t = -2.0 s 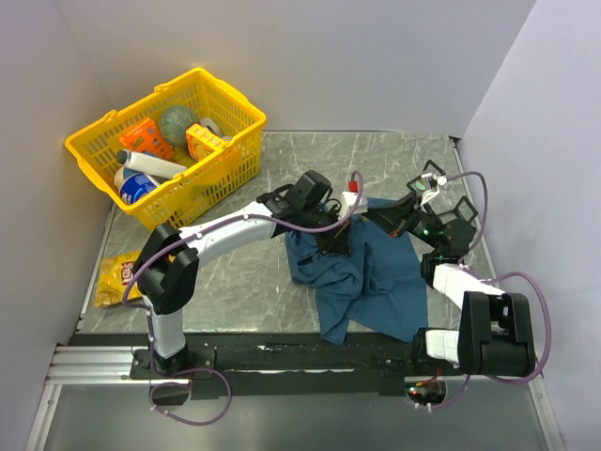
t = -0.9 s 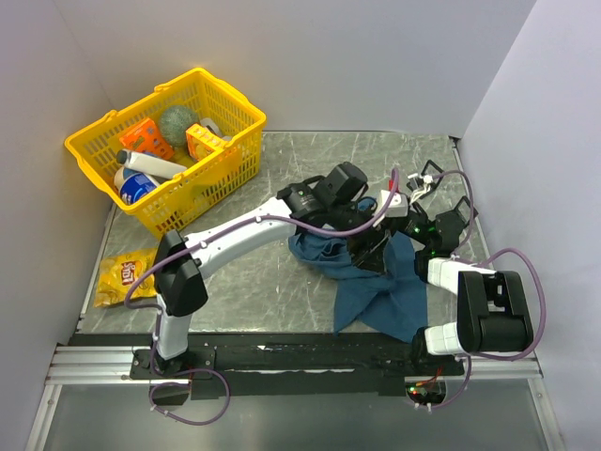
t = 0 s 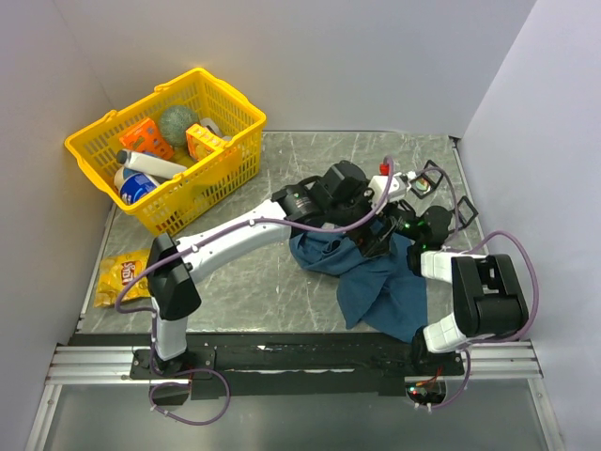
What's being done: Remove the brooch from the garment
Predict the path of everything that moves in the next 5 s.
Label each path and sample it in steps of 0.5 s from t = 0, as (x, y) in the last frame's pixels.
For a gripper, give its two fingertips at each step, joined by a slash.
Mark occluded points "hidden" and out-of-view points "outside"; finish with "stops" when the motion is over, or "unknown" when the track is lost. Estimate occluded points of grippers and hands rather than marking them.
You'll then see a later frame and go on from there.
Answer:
robot's left gripper: (372, 222)/(388, 249) (367, 220)/(385, 245) (369, 229)/(382, 255) (365, 221)/(382, 247) (361, 211)/(378, 238) (322, 187)/(339, 213) (313, 220)/(323, 243) (325, 226)/(331, 245) (335, 229)/(338, 245) (337, 236)/(339, 245) (337, 240)/(338, 248)
robot's right gripper: (343, 218)/(343, 218) (339, 230)/(339, 230) (337, 237)/(337, 237) stops

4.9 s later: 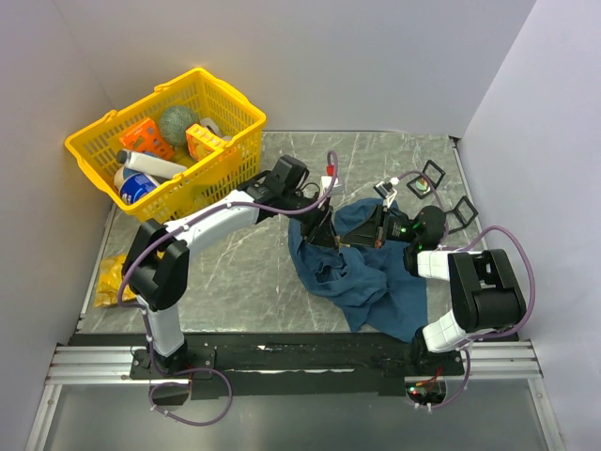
robot's left gripper: (336, 239)/(338, 248) (341, 244)/(341, 246) (341, 236)/(341, 236) (309, 234)/(309, 234) (290, 239)/(290, 239) (293, 243)/(293, 243) (299, 243)/(299, 243) (303, 242)/(303, 242) (305, 244)/(305, 244) (311, 244)/(311, 244) (312, 245)/(312, 245)
robot's right gripper: (340, 238)/(340, 238) (340, 238)/(340, 238) (346, 235)/(345, 233) (354, 250)/(352, 229) (339, 257)/(344, 226) (341, 294)/(336, 271) (326, 303)/(320, 284) (331, 277)/(331, 264) (345, 261)/(347, 248) (337, 282)/(336, 262) (337, 292)/(335, 277)

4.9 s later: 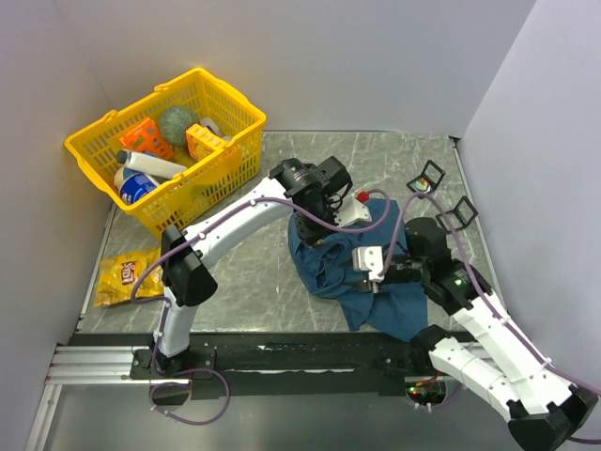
robot's left gripper: (312, 245)/(312, 245) (317, 247)/(317, 247) (326, 246)/(326, 246) (313, 239)/(313, 239) (306, 249)/(306, 249) (305, 257)/(305, 257) (324, 258)/(324, 258) (327, 260)/(327, 260) (331, 255)/(331, 255) stops
robot's right gripper: (338, 283)/(336, 267) (332, 286)/(331, 277) (330, 270)/(331, 257) (337, 276)/(338, 258) (349, 257)/(350, 240) (334, 260)/(330, 242) (334, 258)/(331, 244) (337, 257)/(333, 241) (337, 262)/(334, 247) stops

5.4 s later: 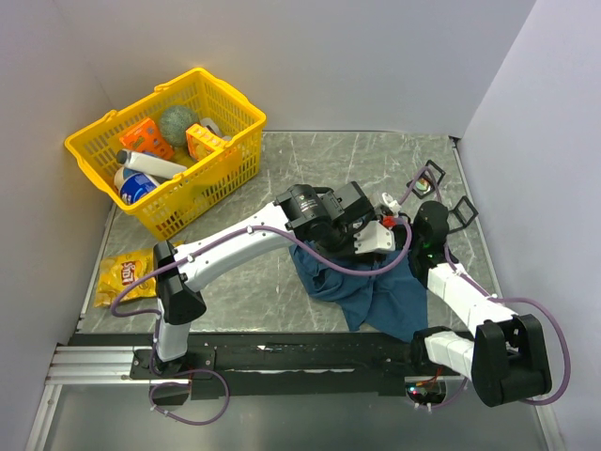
small gold brooch: hidden hidden (337, 245) (340, 238) (345, 229) (349, 220) (351, 210) (352, 210) (355, 210) stops
robot's left gripper: (332, 254)/(332, 254) (331, 254)/(331, 254) (319, 205)/(327, 233) (305, 200)/(316, 226) (319, 197)/(330, 215) (343, 227)/(344, 228) (353, 229)/(354, 232) (351, 232)/(351, 234) (349, 224)/(349, 236) (337, 199)/(338, 208) (347, 206)/(347, 211)
robot's right gripper: (337, 256)/(336, 248) (335, 254)/(335, 254) (341, 247)/(341, 247) (341, 230)/(341, 230) (349, 230)/(349, 230) (352, 216)/(352, 216) (353, 211)/(353, 211) (351, 215)/(351, 215) (357, 211)/(357, 211) stops

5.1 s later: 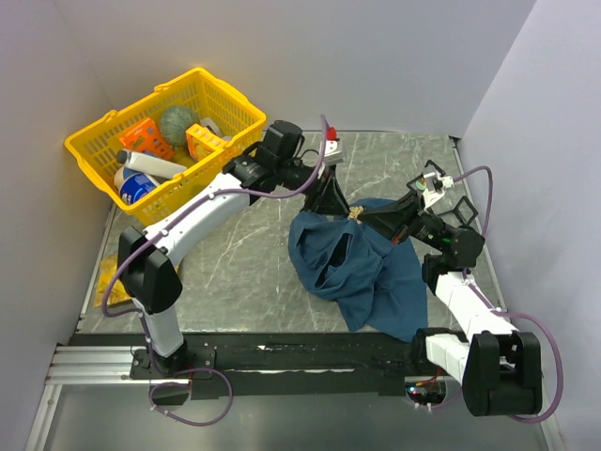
robot's left gripper: (348, 209)/(348, 214) (348, 209)/(348, 213) (348, 209)/(347, 214) (350, 214)/(349, 218) (352, 216)/(352, 219) (352, 218)/(352, 218) (344, 199)/(344, 199) (297, 206)/(297, 206) (278, 225)/(278, 225) (282, 224)/(282, 224) (295, 239)/(295, 239)
robot's right gripper: (359, 213)/(359, 213) (359, 214)/(359, 214) (358, 215)/(358, 215) (358, 215)/(358, 215) (358, 216)/(358, 216) (358, 217)/(358, 217) (355, 224)/(363, 199) (353, 245)/(359, 213) (347, 261)/(351, 230) (332, 286)/(328, 261) (325, 278)/(327, 252)

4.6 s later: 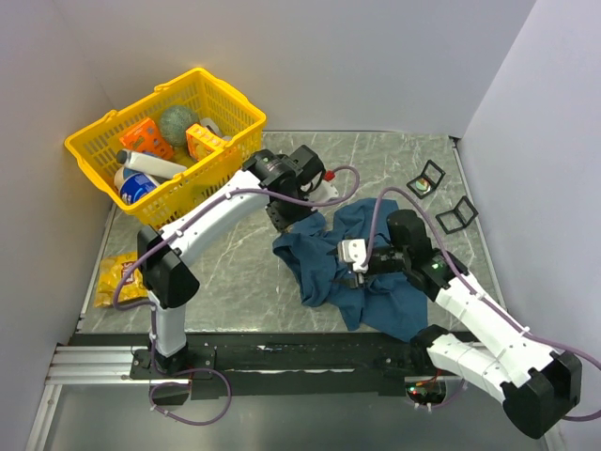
robot's left gripper: (282, 230)/(282, 230) (301, 239)/(301, 239) (312, 232)/(312, 232) (312, 232)/(312, 232) (314, 236)/(314, 236) (317, 239)/(317, 239) (316, 241)/(316, 241) (321, 237)/(321, 237) stops
robot's right gripper: (329, 281)/(327, 255) (323, 271)/(326, 245) (318, 254)/(321, 234) (317, 246)/(320, 228) (326, 234)/(333, 214) (323, 242)/(327, 221) (321, 241)/(326, 219) (323, 244)/(325, 225) (323, 245)/(326, 227) (323, 239)/(326, 224) (323, 239)/(326, 226)

